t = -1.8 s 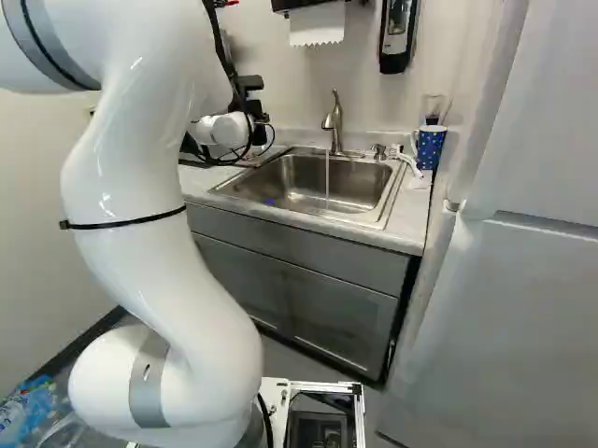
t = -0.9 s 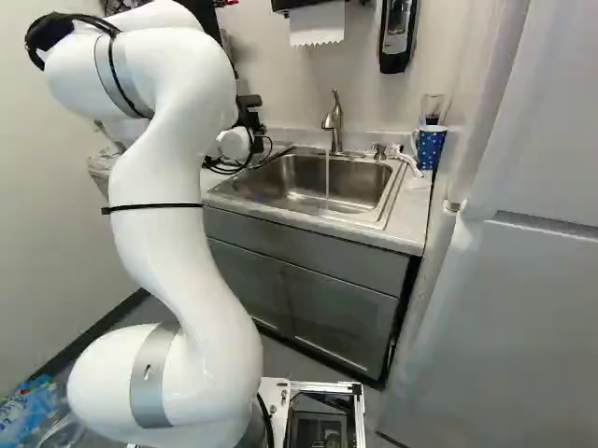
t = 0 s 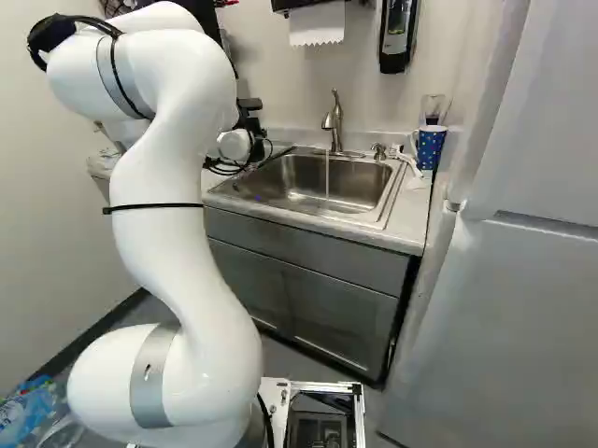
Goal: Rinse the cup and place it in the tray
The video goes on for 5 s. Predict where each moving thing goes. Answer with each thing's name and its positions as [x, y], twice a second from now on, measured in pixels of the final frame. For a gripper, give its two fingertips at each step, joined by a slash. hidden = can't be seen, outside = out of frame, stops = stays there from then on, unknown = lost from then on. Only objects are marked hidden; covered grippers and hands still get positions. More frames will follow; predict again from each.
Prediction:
black robot gripper: [243, 133]/[264, 133] [240, 133]/[267, 133] [235, 133]/[274, 133] [234, 128]/[273, 128] [233, 120]/[272, 120] [231, 111]/[271, 111] [230, 102]/[269, 102] [230, 97]/[270, 97] [234, 93]/[274, 93] [240, 89]/[280, 89] [246, 88]/[287, 88]

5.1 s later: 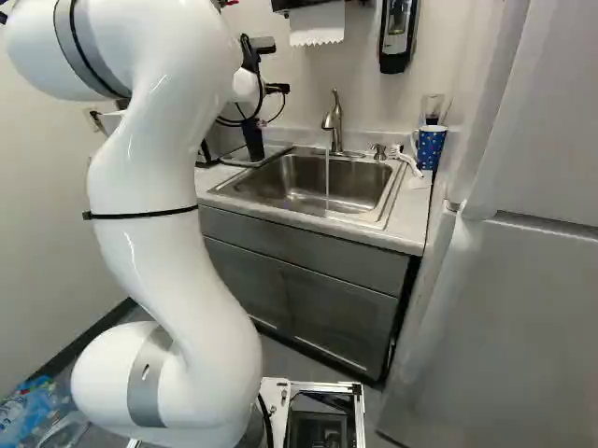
black robot gripper: [248, 89]/[288, 89] [256, 87]/[296, 87] [264, 86]/[304, 86] [272, 84]/[312, 84] [282, 76]/[322, 76] [292, 75]/[332, 75] [295, 77]/[334, 78] [297, 80]/[335, 80] [299, 82]/[336, 83] stops

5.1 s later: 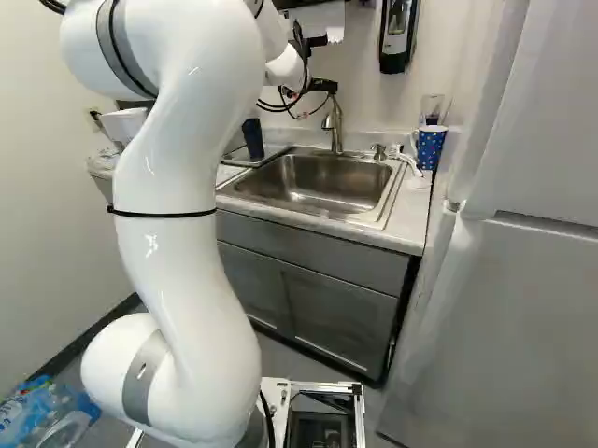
black robot gripper: [299, 87]/[336, 88] [299, 84]/[336, 85] [298, 80]/[336, 80] [302, 77]/[342, 77] [303, 83]/[347, 81] [304, 94]/[348, 91] [304, 106]/[347, 103] [301, 118]/[345, 118] [299, 130]/[343, 133] [298, 133]/[343, 136] [298, 136]/[342, 139]

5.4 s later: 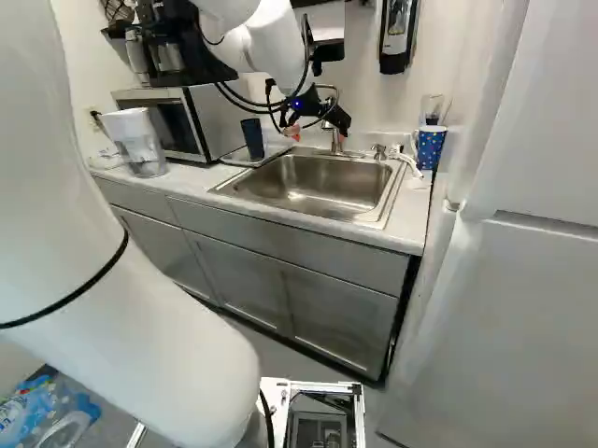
dark blue cup: [252, 139] [253, 139] [257, 139] [269, 136] [281, 133] [292, 131] [304, 128] [314, 126] [320, 125] stops
metal faucet handle: [335, 104] [336, 104] [340, 103] [351, 102] [361, 100] [371, 99] [380, 98] [389, 97] [394, 96] stops

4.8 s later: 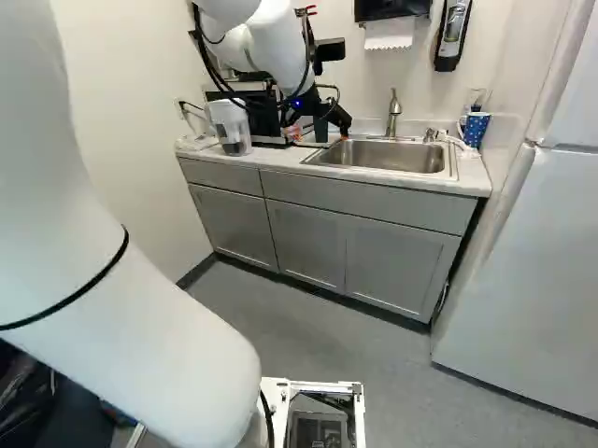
black robot gripper: [298, 139]/[343, 140] [297, 141]/[341, 142] [294, 144]/[339, 146] [289, 152]/[333, 154] [281, 165]/[325, 166] [272, 179]/[317, 181] [265, 193]/[309, 197] [260, 203]/[304, 208] [257, 209]/[300, 215] stops

